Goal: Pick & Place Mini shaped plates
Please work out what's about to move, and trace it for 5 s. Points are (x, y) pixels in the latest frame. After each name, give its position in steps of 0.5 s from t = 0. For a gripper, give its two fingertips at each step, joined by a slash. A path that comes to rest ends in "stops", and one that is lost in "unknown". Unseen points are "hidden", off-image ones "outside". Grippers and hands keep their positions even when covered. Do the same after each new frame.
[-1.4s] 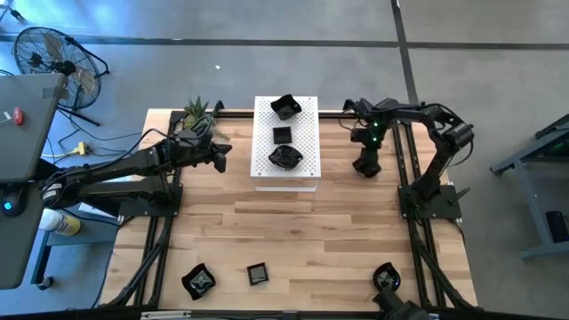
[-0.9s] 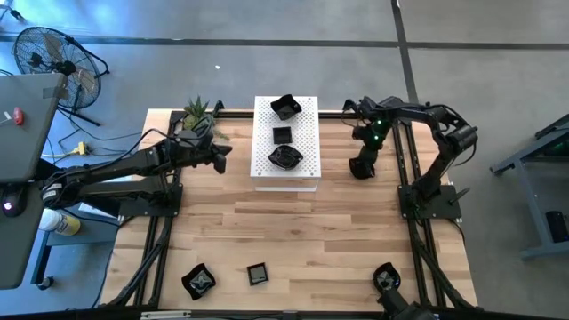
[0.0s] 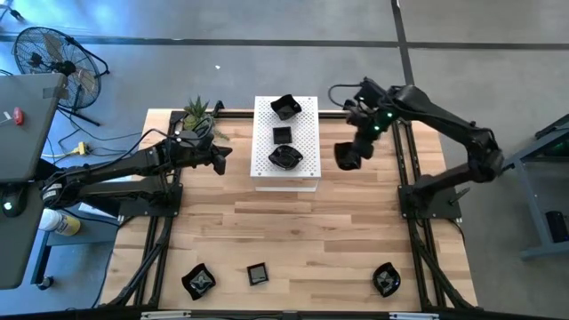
black leaf-shaped mini plate: (348, 156) (328, 155) (309, 154) (290, 153) (289, 153) (288, 154) (290, 156) stops
robot's right gripper: (351, 147)/(351, 147) (315, 140)/(315, 140) (299, 142)/(299, 141) (291, 137)/(291, 137) (288, 136)/(288, 135) (287, 138)/(287, 138) (289, 143)/(289, 142) (287, 146)/(286, 140) (287, 143)/(287, 142) (285, 140)/(285, 140) (336, 128)/(336, 128)

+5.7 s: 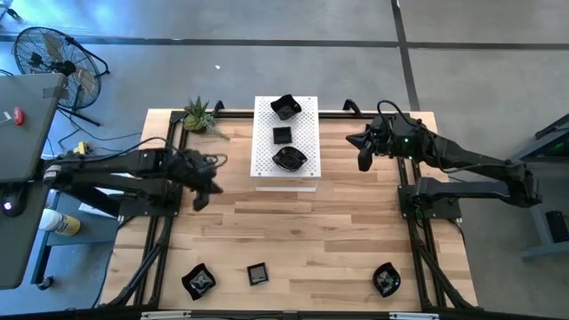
black wavy-edged mini plate: (198, 281) (198, 281) (198, 281) (198, 281) (199, 281) (202, 279) (211, 249) (228, 200) (244, 158) (259, 121) (272, 100)
robot's left gripper: (222, 192)/(222, 193) (205, 228)/(205, 232) (197, 259)/(198, 263) (193, 266)/(195, 270) (198, 267)/(199, 268) (200, 266)/(201, 266) (208, 232)/(208, 232) (224, 188)/(224, 188) (237, 146)/(237, 146) (254, 107)/(254, 107) (262, 93)/(262, 93)

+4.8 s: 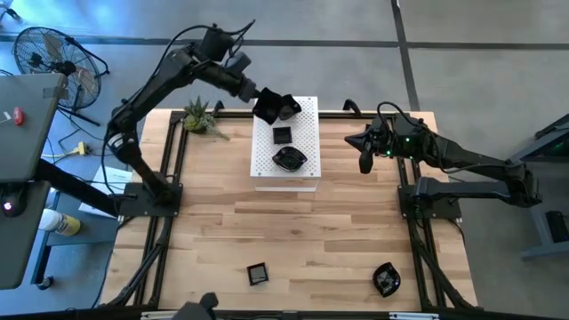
black wavy-edged mini plate: (269, 106) (276, 92) (280, 94) (281, 96) (280, 97) (281, 99) (283, 103) stops
robot's left gripper: (261, 96)/(261, 96) (268, 83)/(268, 83) (273, 85)/(273, 85) (271, 83)/(271, 83) (277, 84)/(277, 84) (278, 86)/(278, 86) (280, 91)/(280, 91) (278, 88)/(280, 90) (276, 83)/(279, 87) (280, 93)/(280, 93) (241, 118)/(241, 118)
robot's right gripper: (344, 139)/(344, 139) (344, 139)/(344, 139) (344, 139)/(344, 139) (344, 139)/(344, 139) (344, 139)/(344, 139) (344, 139)/(344, 139) (344, 139)/(344, 139) (344, 139)/(344, 138) (344, 138)/(344, 138) (344, 147)/(344, 147) (358, 197)/(358, 195)

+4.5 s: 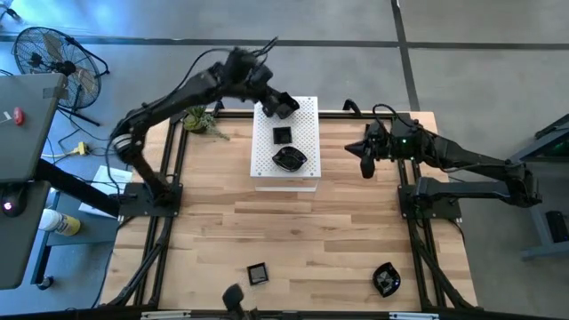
black leaf-shaped mini plate: (386, 279) (386, 279) (386, 279) (386, 279) (392, 282) (402, 286) (403, 286) (403, 286) (403, 286) (403, 287) (406, 292)
robot's left gripper: (280, 93)/(280, 93) (241, 118)/(241, 118) (222, 130)/(222, 130) (222, 133)/(222, 133) (223, 135)/(223, 135) (224, 137)/(224, 137) (223, 142)/(223, 142) stops
robot's right gripper: (344, 147)/(344, 147) (358, 197)/(358, 195) (376, 242)/(373, 236) (371, 266)/(368, 260) (375, 279)/(371, 273) (382, 276)/(379, 270) (389, 276)/(385, 271) (389, 270)/(384, 265) (402, 277)/(392, 269) (404, 280)/(395, 273) (403, 285)/(398, 281)

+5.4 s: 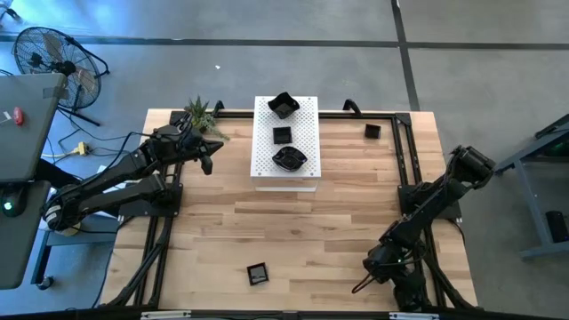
black leaf-shaped mini plate: (409, 297) (383, 278) (356, 259) (329, 218) (300, 172) (289, 156) stops
robot's right gripper: (398, 287)/(398, 287) (398, 287)/(398, 287) (361, 257)/(361, 257) (325, 196)/(325, 195) (300, 150)/(300, 149) (295, 146)/(295, 146) (293, 144)/(294, 140) (282, 132)/(282, 132) (309, 134)/(309, 134) (340, 134)/(340, 134) (351, 143)/(352, 143)

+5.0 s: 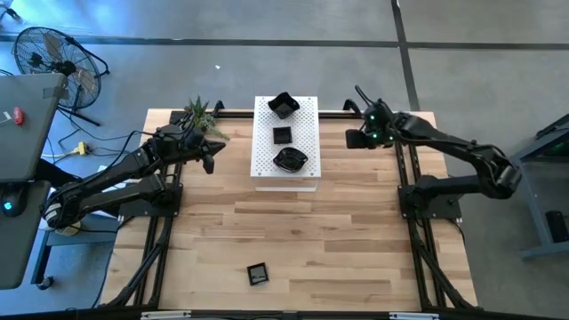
black square mini plate: hidden hidden hidden hidden hidden hidden (368, 149) (357, 151) (338, 153) (318, 154) (299, 151)
robot's right gripper: (351, 143)/(352, 143) (365, 132)/(371, 132) (362, 137)/(368, 132) (360, 142)/(366, 134) (368, 145)/(373, 136) (370, 141)/(372, 133) (369, 134)/(370, 134) (362, 140)/(362, 139) (347, 141)/(347, 141) (298, 127)/(298, 127) (282, 128)/(282, 127)

